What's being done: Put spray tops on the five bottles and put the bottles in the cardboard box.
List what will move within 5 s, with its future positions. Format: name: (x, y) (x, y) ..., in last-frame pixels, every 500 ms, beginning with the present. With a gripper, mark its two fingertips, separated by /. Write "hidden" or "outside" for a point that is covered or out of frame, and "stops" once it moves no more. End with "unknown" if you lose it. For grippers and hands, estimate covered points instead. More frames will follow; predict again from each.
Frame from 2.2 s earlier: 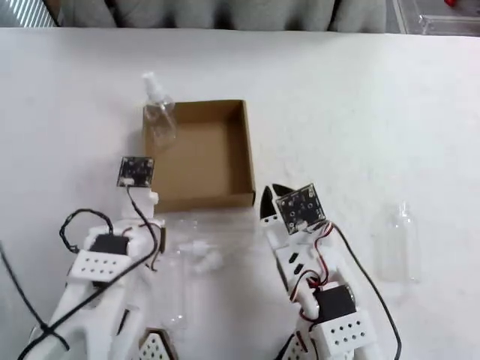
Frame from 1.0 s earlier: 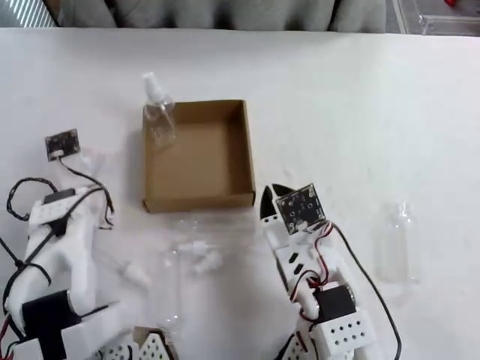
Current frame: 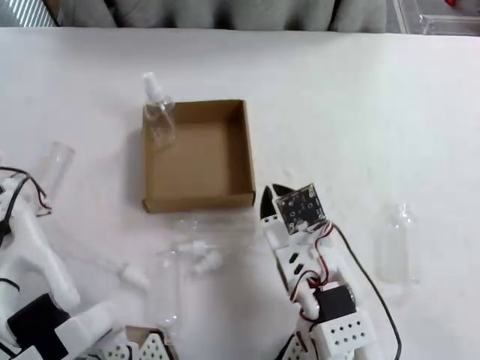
clear plastic bottle: (51, 176) (51, 176) (53, 177) (61, 182) (71, 190) (76, 197) (78, 203) (78, 205) (78, 205) (78, 205) (79, 210)
left gripper: (15, 195)/(20, 191) (19, 164)/(25, 159) (38, 153)/(45, 148) (62, 154)/(72, 149) (78, 166)/(98, 163) (77, 178)/(104, 175) (70, 186)/(102, 182) (65, 198)/(99, 188) (61, 211)/(97, 194) (56, 225)/(94, 200) (57, 226)/(90, 199)

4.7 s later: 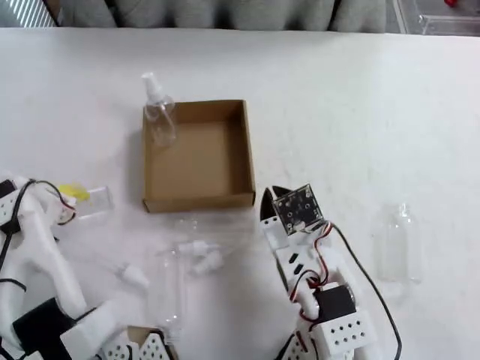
clear plastic bottle: (78, 205) (80, 212) (82, 218) (85, 222) (90, 214) (95, 205) stops
white spray top with tube: (130, 274) (129, 275) (128, 276) (127, 278) (122, 279) (117, 280) stops
left gripper: (55, 226)/(89, 196) (58, 226)/(90, 200) (61, 226)/(91, 203) (63, 224)/(93, 204) (58, 212)/(100, 190) (53, 200)/(107, 176) (22, 229)/(58, 200) (0, 251)/(23, 218) outside (0, 249)/(7, 227) outside
right gripper: (267, 187)/(273, 186) (267, 187)/(273, 186) (267, 187)/(273, 186) (267, 187)/(273, 186) (267, 187)/(273, 186) (267, 187)/(273, 186) (267, 187)/(273, 186) (267, 188)/(273, 187) (267, 190)/(273, 188) (267, 190)/(273, 188) (279, 186)/(284, 185)

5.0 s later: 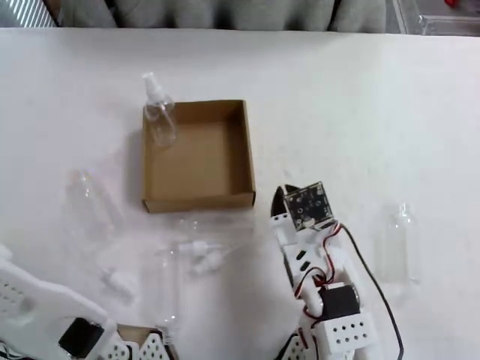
white spray top with tube: hidden hidden hidden (286, 212) (286, 232) (288, 247) stops
left gripper: outside (26, 210)/(41, 200) (134, 209)/(149, 209) (241, 209)/(258, 217) (276, 207)/(305, 223) (251, 203)/(292, 222) (150, 184)/(201, 194) (73, 204)/(117, 193) (55, 232)/(93, 211) stops
right gripper: (280, 186)/(285, 184) (329, 191)/(335, 191) (338, 197)/(344, 196) (347, 202)/(353, 202) (351, 204)/(357, 204) (350, 204)/(356, 203) (350, 204)/(356, 203) (350, 204)/(356, 203) (343, 203)/(349, 202) (313, 210)/(319, 209) (289, 222)/(298, 219)

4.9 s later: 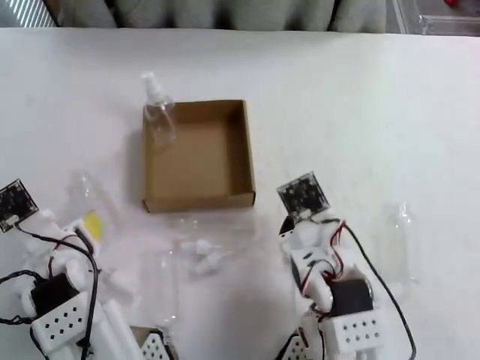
left gripper: (57, 231)/(95, 210) (57, 231)/(95, 210) (62, 231)/(99, 211) (63, 231)/(101, 211) (64, 231)/(101, 212) (64, 232)/(102, 213) (65, 232)/(102, 214) (65, 232)/(102, 214) (65, 232)/(102, 214) (62, 231)/(100, 212) (52, 221)/(94, 203)
right gripper: (289, 216)/(295, 214) (289, 244)/(307, 238) (285, 251)/(311, 244) (300, 241)/(326, 235) (306, 239)/(330, 234) (312, 238)/(334, 233) (315, 236)/(335, 232) (314, 235)/(334, 231) (313, 236)/(331, 231) (312, 238)/(328, 233) (312, 238)/(327, 234)

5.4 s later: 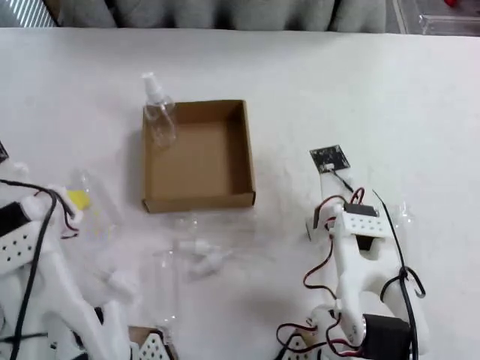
clear plastic bottle: (95, 205) (95, 205) (95, 205) (95, 205) (95, 205) (95, 205) (95, 205) (95, 205) (90, 205) (90, 192) (100, 171)
left gripper: (43, 211)/(89, 194) (62, 224)/(111, 209) (64, 213)/(113, 193) (67, 203)/(115, 185) (67, 199)/(113, 178) (68, 199)/(113, 179) (68, 200)/(112, 180) (66, 200)/(108, 181) (73, 198)/(103, 184) (74, 180)/(104, 169) (80, 152)/(117, 141)

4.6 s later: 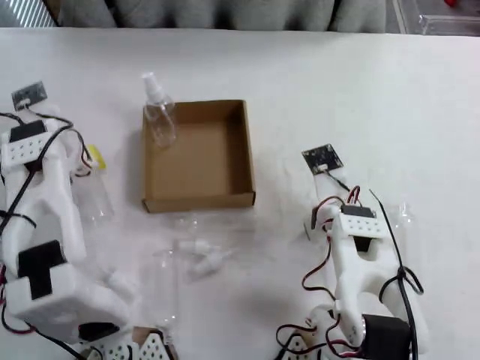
clear plastic bottle: (90, 189) (102, 167) (114, 155) (131, 159) (160, 167) (190, 180) (212, 193) (221, 204) (226, 208) stops
white spray top with tube: hidden hidden hidden hidden hidden (369, 98) (365, 135) (313, 155) (294, 138) (267, 120) (264, 120)
left gripper: (74, 176)/(104, 166) (82, 146)/(121, 135) (91, 130)/(136, 121) (110, 131)/(155, 128) (137, 135)/(185, 139) (171, 151)/(219, 162) (205, 164)/(246, 184) (218, 175)/(254, 197) (223, 182)/(257, 204) stops
right gripper: (311, 240)/(325, 233) (311, 240)/(325, 233) (311, 240)/(325, 233) (318, 202)/(335, 196) (332, 114)/(362, 109) (342, 87)/(385, 76) (332, 126)/(376, 106) (289, 146)/(335, 136) (273, 130)/(314, 120) (249, 110)/(285, 101) (245, 110)/(281, 101)

